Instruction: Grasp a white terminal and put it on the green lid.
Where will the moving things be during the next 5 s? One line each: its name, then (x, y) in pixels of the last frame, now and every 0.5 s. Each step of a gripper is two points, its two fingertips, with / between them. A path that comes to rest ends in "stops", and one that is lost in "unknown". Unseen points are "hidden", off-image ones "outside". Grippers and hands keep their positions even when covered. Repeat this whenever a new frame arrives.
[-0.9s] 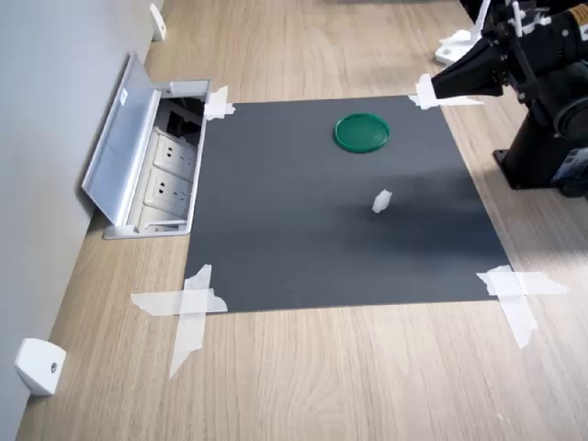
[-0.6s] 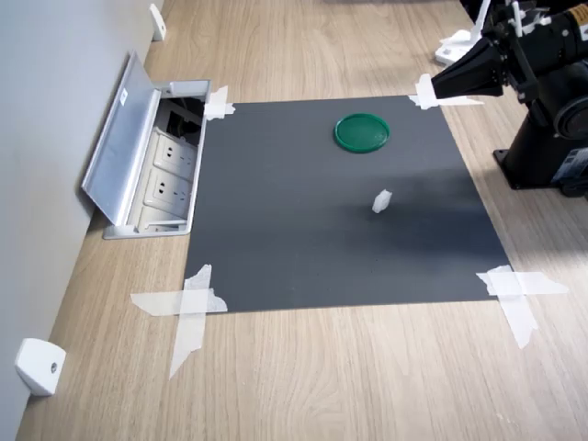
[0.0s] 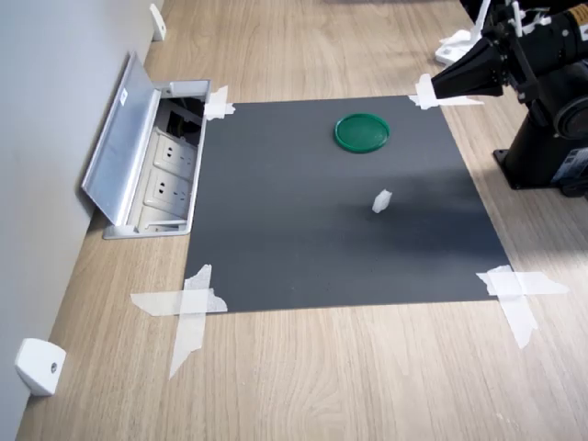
gripper: (438, 90)/(438, 90) (438, 90)/(438, 90) (437, 71)/(437, 71) (409, 61)/(409, 61) (437, 130)/(432, 127) (424, 141)/(369, 111) (418, 155)/(365, 128) (419, 190)/(372, 165) (408, 205)/(363, 181) (403, 211)/(359, 190) (389, 206)/(375, 200)

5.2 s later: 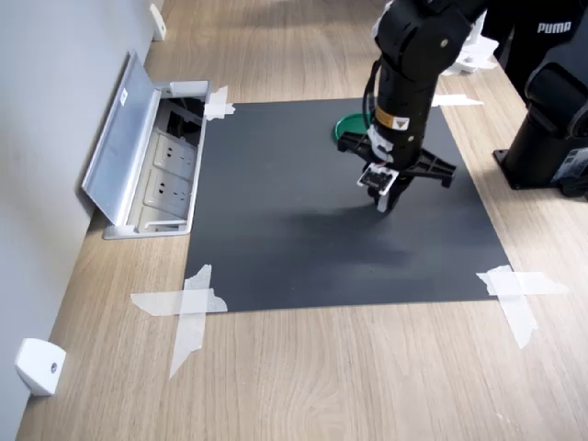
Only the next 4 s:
white terminal: (383, 201) (381, 123) (371, 63) (370, 100) (367, 122) stops
gripper: (391, 202)/(384, 199) (387, 112)/(380, 110) (376, 74)/(371, 71) (374, 108)/(369, 105) (374, 127)/(368, 124) (375, 125)/(350, 106) (353, 40)/(344, 27) outside (437, 38)/(437, 38)

